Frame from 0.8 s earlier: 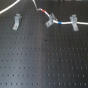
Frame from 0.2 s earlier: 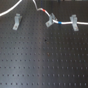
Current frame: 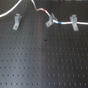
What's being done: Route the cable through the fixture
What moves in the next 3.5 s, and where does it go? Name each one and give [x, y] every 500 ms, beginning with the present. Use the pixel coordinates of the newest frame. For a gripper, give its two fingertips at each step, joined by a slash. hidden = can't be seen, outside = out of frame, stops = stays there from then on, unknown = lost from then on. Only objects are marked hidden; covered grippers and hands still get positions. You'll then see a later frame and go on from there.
white cable with colored bands: [42, 9] [44, 9] [44, 10] [44, 13] [43, 15] [43, 14] stops
robot gripper: outside outside [20, 8]/[21, 7] [15, 11]/[16, 9] [10, 13]/[11, 11] [12, 14]/[13, 12] [12, 18]/[13, 16] [12, 20]/[13, 18]

